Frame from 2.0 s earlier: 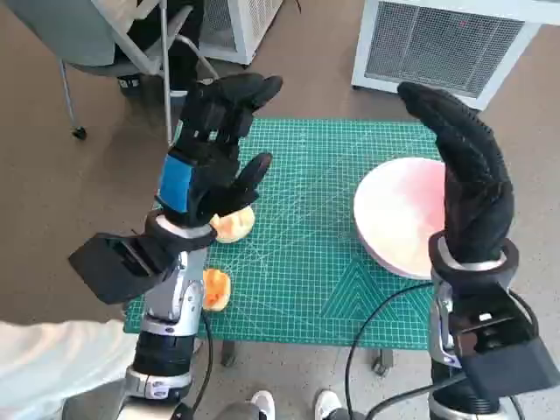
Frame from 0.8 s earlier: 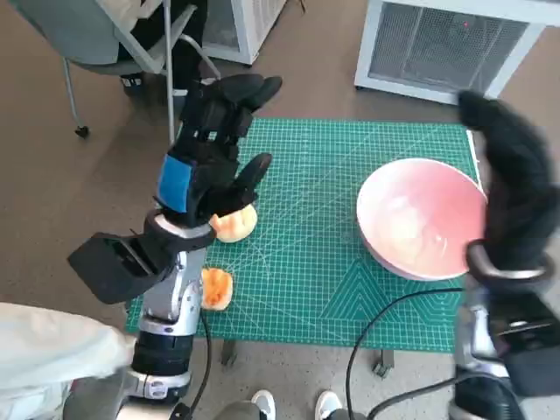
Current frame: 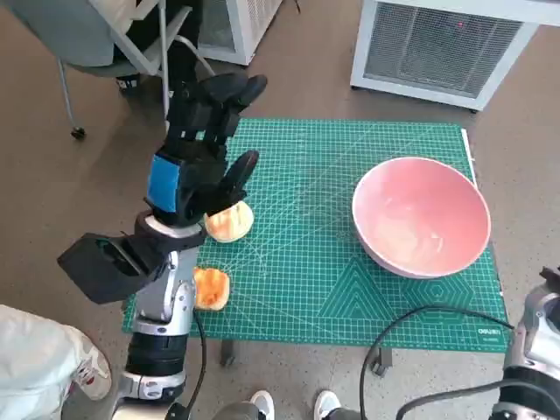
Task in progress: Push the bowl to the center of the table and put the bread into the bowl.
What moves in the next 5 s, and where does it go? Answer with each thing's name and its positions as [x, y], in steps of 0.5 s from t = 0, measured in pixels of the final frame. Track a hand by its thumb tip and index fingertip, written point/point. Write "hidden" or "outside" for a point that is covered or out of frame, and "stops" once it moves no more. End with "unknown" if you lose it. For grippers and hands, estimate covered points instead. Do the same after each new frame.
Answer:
pink bowl: [421, 218] [421, 218] [421, 218] [414, 216] [379, 209] [352, 206] [336, 204] stops
left robot hand: [255, 153]/[264, 80] [254, 157]/[262, 84] [248, 159]/[256, 85] [238, 160]/[243, 86] [227, 163]/[231, 92] [218, 167]/[220, 94] [202, 181]/[204, 107] [173, 234]/[185, 171] [157, 273]/[190, 214] [164, 299]/[205, 243] [174, 306]/[216, 252]
right robot hand: outside [558, 214]/[538, 204] [548, 214]/[516, 198] [513, 193]/[479, 184] [475, 172]/[442, 166] [449, 157]/[417, 153] [435, 138]/[402, 137] [473, 114]/[425, 107] [503, 115]/[420, 58] [505, 169]/[405, 84] [496, 175]/[402, 95]

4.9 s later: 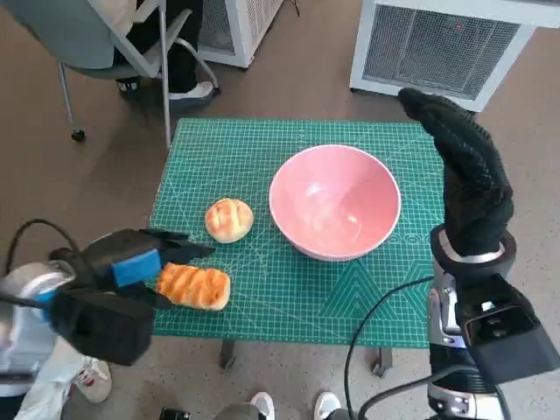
oblong striped bread: [193, 287] [193, 287] [191, 288] [195, 282] [233, 235] [271, 188] [312, 152] [333, 172] [335, 214] [340, 213] [336, 219]
left robot hand: [172, 304]/[213, 250] [181, 309]/[225, 261] [188, 312]/[231, 273] [193, 304]/[233, 269] [230, 259]/[272, 220] [268, 213]/[312, 171] [305, 179]/[353, 136] [327, 194]/[372, 164] [318, 210]/[368, 169] [276, 186]/[319, 126] [233, 178]/[268, 111]
right robot hand: [497, 175]/[403, 94] [493, 177]/[400, 100] [494, 179]/[402, 102] [495, 180]/[402, 102] [498, 185]/[405, 105] [500, 189]/[407, 108] [502, 192]/[409, 110] [511, 201]/[419, 115] [515, 207]/[424, 118] [520, 212]/[428, 119] [524, 213]/[430, 119]

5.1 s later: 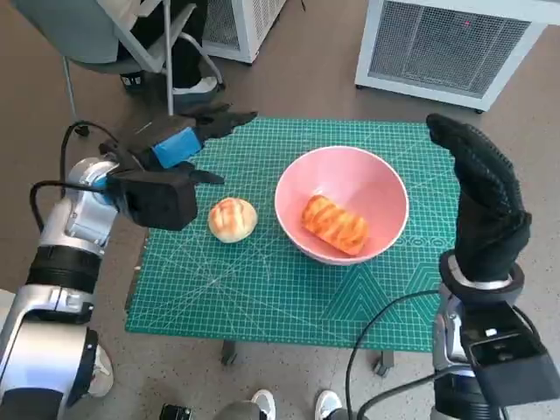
round bread bun: [229, 220] [229, 220] [229, 220] [230, 220] [237, 213] [243, 169] [270, 113] [313, 142] [343, 198] [355, 191] [349, 192]
left robot hand: [223, 181]/[256, 115] [219, 201]/[251, 142] [225, 217]/[256, 173] [227, 222]/[258, 188] [229, 220]/[257, 197] [236, 177]/[260, 150] [263, 124]/[283, 101] [302, 147]/[328, 126] [320, 193]/[367, 162] [317, 184]/[359, 125] [306, 142]/[311, 42]
right robot hand: [524, 213]/[430, 119] [524, 210]/[427, 117] [524, 211]/[425, 116] [535, 215]/[431, 116] [535, 217]/[432, 118] [535, 216]/[431, 118] [534, 216]/[431, 119] [530, 217]/[429, 120] [532, 218]/[430, 118] [540, 217]/[440, 113] [554, 204]/[460, 89]

